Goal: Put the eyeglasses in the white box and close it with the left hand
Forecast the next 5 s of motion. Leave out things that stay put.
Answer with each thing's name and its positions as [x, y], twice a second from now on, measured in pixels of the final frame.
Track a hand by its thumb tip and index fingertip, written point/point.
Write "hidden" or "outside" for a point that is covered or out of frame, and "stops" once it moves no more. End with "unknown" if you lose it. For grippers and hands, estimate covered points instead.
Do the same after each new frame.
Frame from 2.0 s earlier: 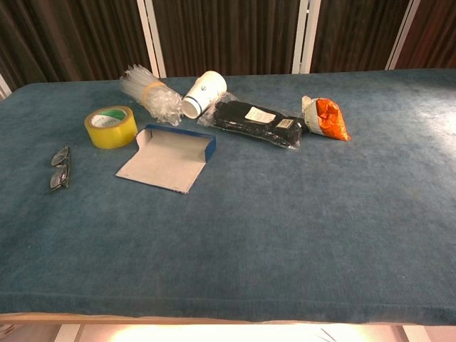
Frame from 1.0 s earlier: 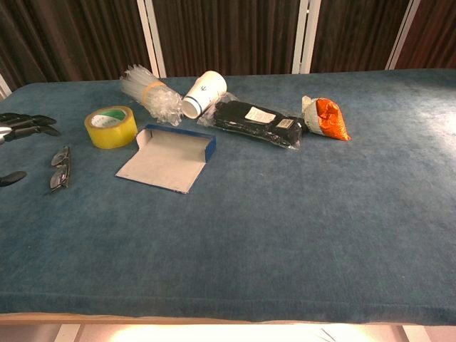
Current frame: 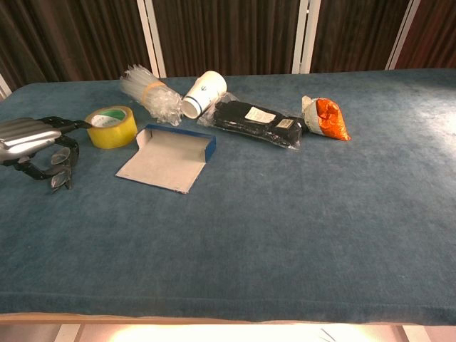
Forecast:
black-framed eyeglasses: [61, 170] [57, 169] [54, 170] [81, 155] [147, 135] [182, 139] [170, 141] [170, 143] [175, 146] stops
left robot hand: [65, 167]/[72, 165] [58, 167]/[60, 164] [53, 167]/[55, 164] [77, 153]/[79, 149] [142, 132]/[145, 128] [175, 136]/[177, 133] [165, 138]/[167, 134] [165, 140]/[170, 131] [166, 140]/[181, 107] [168, 151]/[187, 118] [145, 184]/[174, 148]

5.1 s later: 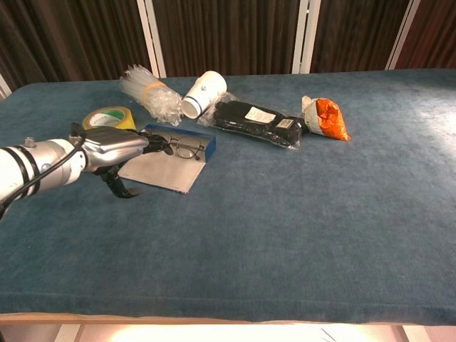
black-framed eyeglasses: [176, 146] [176, 146] [176, 146] [176, 146] [178, 145] [188, 143] [194, 141] [194, 142] hidden hidden hidden
blue and white glasses box: [168, 157] [168, 157] [168, 157] [168, 156] [170, 155] [181, 151] [190, 146] [190, 145] [192, 146] [196, 147] [196, 148]
left robot hand: [140, 191]/[172, 154] [151, 185]/[174, 161] [148, 188]/[172, 164] [147, 189]/[168, 168] [155, 186]/[171, 169] [169, 179]/[180, 166] [180, 163]/[188, 152] [182, 155]/[187, 146] [183, 148]/[186, 140] [190, 141]/[193, 130] [195, 138]/[198, 129]

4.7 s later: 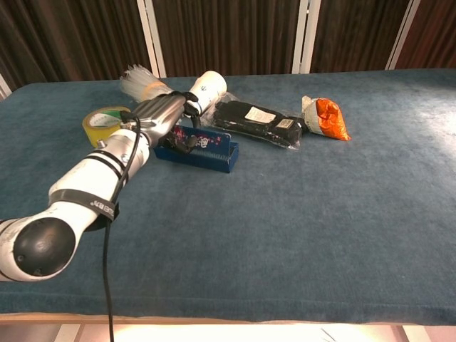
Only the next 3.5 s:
left robot hand: [195, 138]/[197, 128] [195, 139]/[198, 130] [197, 136]/[200, 121] [207, 120]/[209, 73] [183, 164]/[204, 124] [187, 167]/[207, 133] [197, 159]/[213, 132] [200, 159]/[216, 135]

